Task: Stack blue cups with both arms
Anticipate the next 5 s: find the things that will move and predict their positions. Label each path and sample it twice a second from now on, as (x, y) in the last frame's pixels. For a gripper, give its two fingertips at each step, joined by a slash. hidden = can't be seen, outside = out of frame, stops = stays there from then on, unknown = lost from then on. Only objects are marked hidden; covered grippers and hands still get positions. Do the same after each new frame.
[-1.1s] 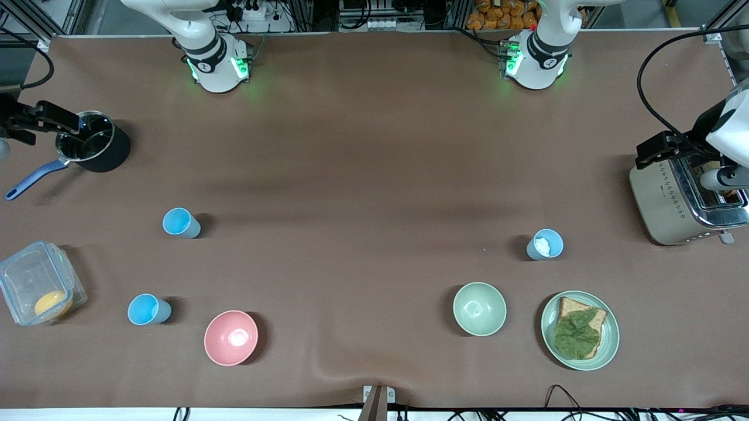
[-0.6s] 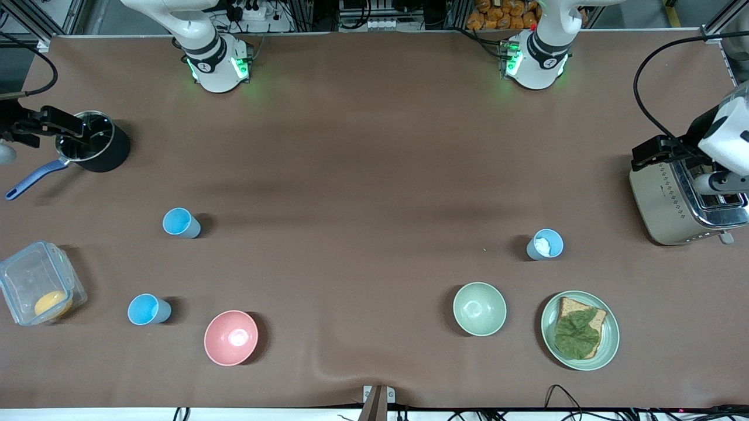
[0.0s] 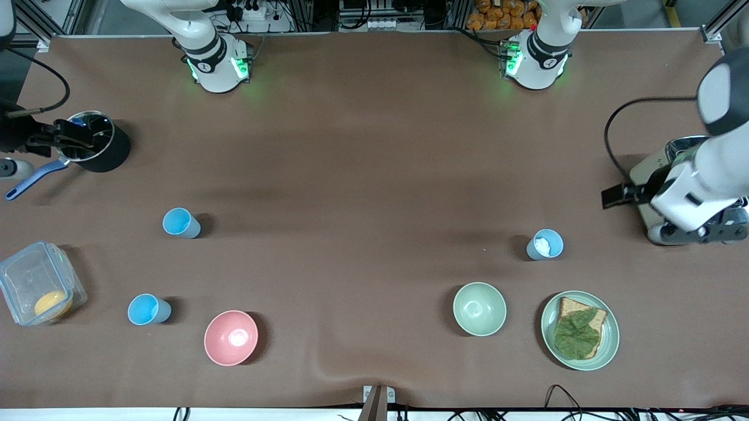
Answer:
blue plastic cup: (181, 223) (181, 223) (181, 223) (182, 223) (182, 222) (183, 222) (184, 223) (183, 219) (179, 210) (175, 201) (198, 193)
blue cup with white contents: (544, 244) (544, 244) (544, 244) (544, 244) (544, 244) (542, 245) (529, 245) (494, 238) (449, 227) (403, 216) (382, 211)
robot's left gripper: (605, 206)/(649, 205) (571, 238)/(607, 237) (555, 250)/(587, 247) (548, 248)/(575, 245) (550, 246)/(563, 245) (550, 245)/(553, 245) (544, 245)/(546, 245) (496, 234)/(497, 234) (445, 217)/(446, 217) (403, 212)/(404, 212) (388, 209)/(389, 209)
robot's right gripper: (52, 152)/(97, 148) (72, 174)/(112, 173) (104, 213)/(138, 214) (134, 220)/(160, 226) (138, 219)/(163, 227) (134, 213)/(161, 221) (151, 210)/(176, 217) (163, 215)/(176, 219) (167, 213)/(168, 214) (155, 198)/(157, 198) (186, 186)/(188, 187)

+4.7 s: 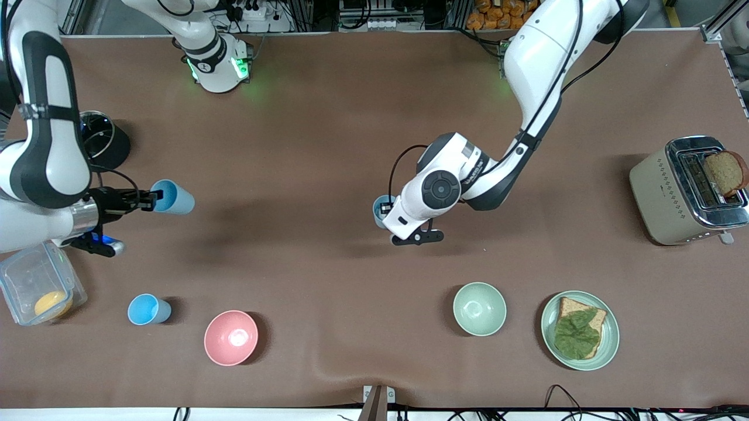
blue plastic cup: (173, 198) (213, 191) (256, 184) (315, 184) (353, 192) (365, 198) (368, 198) (371, 198) (374, 198) stops
robot's left gripper: (396, 210)/(397, 210) (384, 206)/(386, 206) (386, 212)/(411, 207) (457, 235)/(495, 227) (569, 238)/(614, 235) (621, 213)/(670, 214) (641, 191)/(692, 190) (652, 185)/(704, 185) (657, 181)/(710, 179) (650, 179)/(700, 176) (648, 174)/(697, 171)
robot's right gripper: (160, 193)/(162, 193) (204, 184)/(205, 184) (245, 175)/(247, 176) (308, 175)/(310, 176) (349, 182)/(350, 183) (354, 191)/(356, 191) (363, 186)/(364, 187) (363, 188)/(364, 188) (363, 189)/(364, 190) (349, 191)/(368, 200) (232, 191)/(268, 198)

